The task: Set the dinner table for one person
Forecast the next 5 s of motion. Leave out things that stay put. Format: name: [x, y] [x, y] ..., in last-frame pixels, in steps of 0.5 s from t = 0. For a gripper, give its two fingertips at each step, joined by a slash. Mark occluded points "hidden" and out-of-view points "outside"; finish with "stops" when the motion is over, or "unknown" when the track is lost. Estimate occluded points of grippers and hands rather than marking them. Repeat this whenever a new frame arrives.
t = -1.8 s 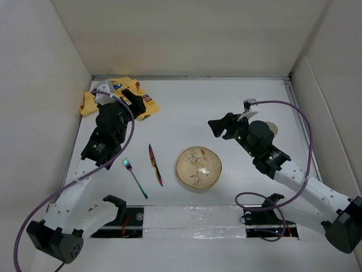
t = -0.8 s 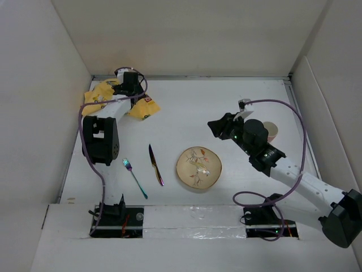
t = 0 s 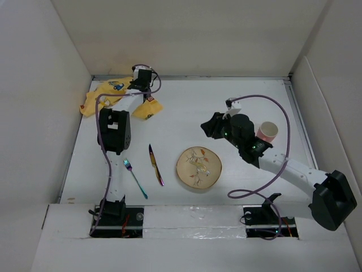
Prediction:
yellow vehicle-print placemat: [121, 99] [180, 27] [171, 83] [164, 106] [164, 96] [163, 96] [163, 96] [164, 96] stops
robot's left gripper: [138, 95]/[139, 95] [153, 9]/[155, 8] [153, 58]/[154, 57] [170, 63]/[171, 62] [161, 83]/[172, 78] [131, 109]/[137, 102] [134, 121]/[139, 115] [138, 120]/[139, 118] [138, 120]/[139, 119] [137, 118]/[138, 117] [134, 115]/[135, 114]
robot's right gripper: [201, 124]/[206, 124] [199, 117]/[208, 116] [198, 104]/[213, 104] [198, 114]/[206, 114] [193, 131]/[200, 131] [183, 129]/[191, 129] [182, 131]/[190, 130] [177, 130]/[185, 129] [180, 130]/[187, 129] [182, 131]/[182, 131] [190, 134]/[196, 133]

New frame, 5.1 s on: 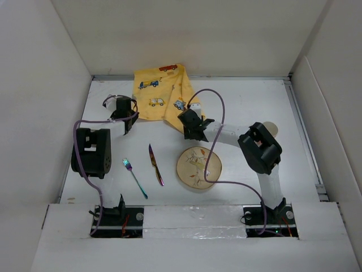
yellow vehicle-print placemat: [167, 97] [168, 98] [169, 100] [181, 101] [191, 66] [188, 84] [191, 101] [190, 105] [191, 109] [191, 111] [191, 113]
robot's left gripper: [134, 115]/[135, 114] [134, 114]/[134, 113] [126, 84]/[127, 83] [114, 61]/[115, 60] [119, 45]/[120, 44] [130, 99]/[131, 98] [135, 118]/[136, 117] [134, 127]/[135, 126] [134, 131]/[135, 130] [131, 138]/[136, 131] [134, 123]/[135, 122]
robot's right gripper: [189, 134]/[197, 133] [194, 133]/[194, 133] [219, 98]/[219, 98] [249, 66]/[249, 66] [258, 32]/[258, 32] [246, 96]/[246, 96] [243, 111]/[243, 111] [246, 119]/[246, 119] [249, 125]/[249, 125] [248, 127]/[251, 129] [232, 134]/[232, 134]

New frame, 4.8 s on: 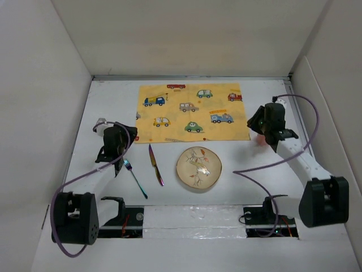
beige patterned plate: [199, 168] [199, 168] [196, 168] [191, 138] [191, 117] [191, 112] [190, 115] stops
pink mug: [267, 133] [267, 133] [267, 133] [267, 133] [267, 133] [267, 133] [267, 133] [267, 133] [267, 133] [267, 133] [261, 117]
robot's left gripper: [130, 134]/[135, 127] [131, 113]/[135, 112] [132, 122]/[139, 122] [131, 123]/[139, 123] [131, 124]/[138, 123] [131, 124]/[138, 123] [131, 124]/[139, 124] [132, 125]/[138, 124] [135, 124]/[137, 124] stops
robot's right gripper: [247, 122]/[251, 124] [216, 160]/[225, 162] [213, 164]/[214, 164] [213, 155]/[213, 155] [210, 109]/[210, 109] [206, 111]/[206, 111] [202, 112]/[206, 116] [221, 95]/[222, 96] [255, 118]/[262, 122] [260, 124]/[266, 127] [260, 114]/[260, 114]

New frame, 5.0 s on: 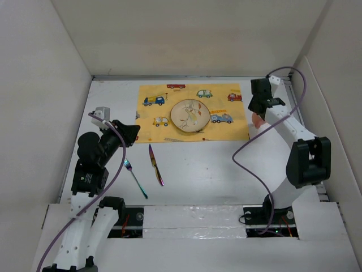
pink mug: [261, 116] [244, 91] [237, 86] [234, 85] stops
robot's left gripper: [136, 125]/[139, 125] [136, 126]/[142, 125] [136, 126]/[143, 126] [135, 126]/[142, 125] [135, 126]/[142, 125] [134, 124]/[136, 124] [129, 124]/[133, 124] stops
robot's right gripper: [258, 107]/[258, 107] [240, 79]/[240, 79] [232, 78]/[232, 78] [229, 81]/[229, 81] [227, 75]/[235, 76] [194, 97]/[194, 97] [161, 161]/[168, 157] [156, 167]/[165, 162] [154, 168]/[161, 163] [155, 166]/[158, 164] [162, 166]/[163, 165]

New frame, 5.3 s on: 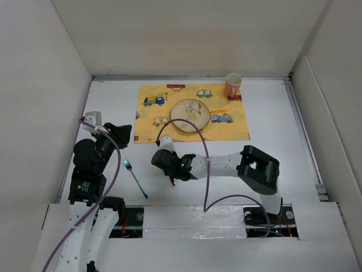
iridescent knife: [166, 165] [170, 158] [171, 157] [171, 157] [171, 157] [171, 157] [173, 156] [177, 151] [201, 129] [218, 114] [218, 112]
robot's right gripper: [167, 165]/[168, 164] [177, 151]/[177, 151] [178, 151]/[183, 150] [171, 162]/[178, 159] [171, 165]/[177, 162] [173, 167]/[177, 165] [179, 168]/[181, 167] [182, 160]/[184, 159] [206, 130]/[208, 130] [220, 120]/[222, 120] [217, 117]/[219, 117]

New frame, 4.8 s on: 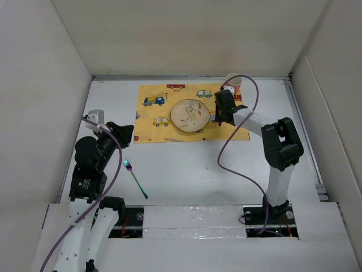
iridescent fork: [135, 177] [135, 177] [135, 177] [135, 177] [135, 177] [138, 171] [151, 120] [155, 119] [159, 119] stops
robot's left gripper: [129, 125]/[133, 125] [130, 125]/[133, 125] [130, 125]/[133, 125] [111, 110]/[118, 112] [102, 113]/[110, 116] [107, 115]/[115, 116] [122, 117]/[129, 117] [127, 117]/[134, 117] [128, 116]/[135, 116] [129, 117]/[135, 117] [122, 115]/[136, 114]
robot's right gripper: [219, 117]/[221, 117] [218, 118]/[220, 118] [219, 111]/[219, 111] [142, 174]/[148, 169] [131, 179]/[136, 175] [138, 167]/[138, 167] [154, 107]/[154, 107] [156, 116]/[156, 116] [160, 115]/[160, 115] [158, 117]/[162, 118] [161, 105]/[178, 107]

